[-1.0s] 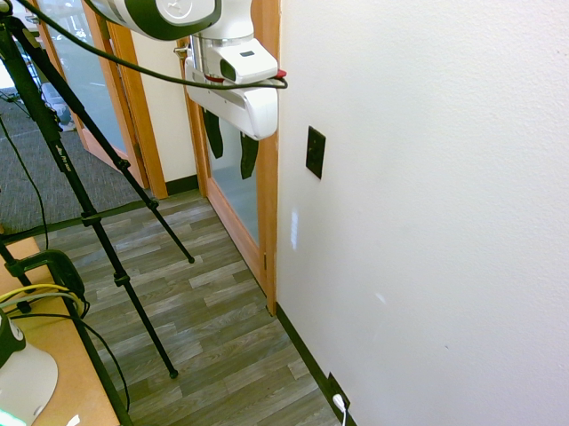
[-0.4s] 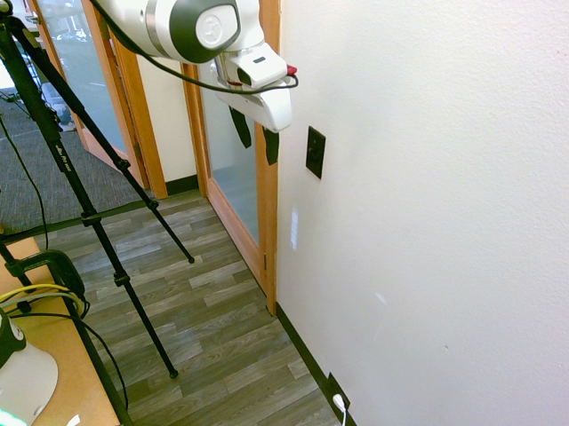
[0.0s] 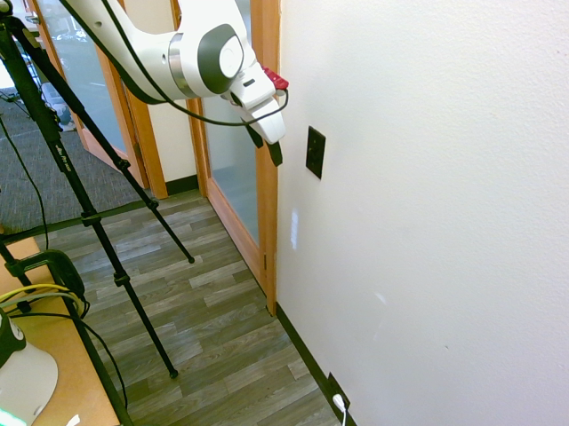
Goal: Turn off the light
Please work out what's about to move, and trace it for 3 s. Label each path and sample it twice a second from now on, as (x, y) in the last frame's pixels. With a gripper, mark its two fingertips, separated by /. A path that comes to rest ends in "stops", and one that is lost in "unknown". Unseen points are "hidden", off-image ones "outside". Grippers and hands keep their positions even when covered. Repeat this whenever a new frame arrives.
gripper: (280, 161)/(263, 145) (306, 157)/(291, 143) (313, 154)/(302, 142) (315, 153)/(309, 147) (311, 151)/(310, 151) (310, 157)/(309, 156) (310, 162)/(310, 161)

